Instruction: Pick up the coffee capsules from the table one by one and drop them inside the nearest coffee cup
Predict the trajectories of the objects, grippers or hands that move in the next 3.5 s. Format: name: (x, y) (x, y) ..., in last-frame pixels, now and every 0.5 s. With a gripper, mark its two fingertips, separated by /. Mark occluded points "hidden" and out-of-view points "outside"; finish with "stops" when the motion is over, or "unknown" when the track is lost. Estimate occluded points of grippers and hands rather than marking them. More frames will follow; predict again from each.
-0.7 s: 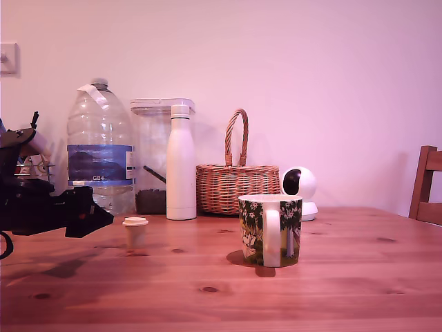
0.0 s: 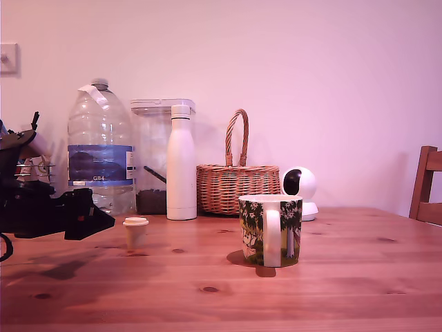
small beige coffee capsule: (135, 233) (135, 233) (135, 233) (135, 233) (135, 233) (135, 228) (135, 220) (134, 212)
black robot gripper: (114, 222)/(110, 219) (124, 227)/(119, 221) (134, 232)/(128, 223) (144, 237)/(137, 225) (151, 242)/(143, 228) (152, 238)/(144, 225) (148, 230)/(143, 220) (145, 222)/(141, 214)

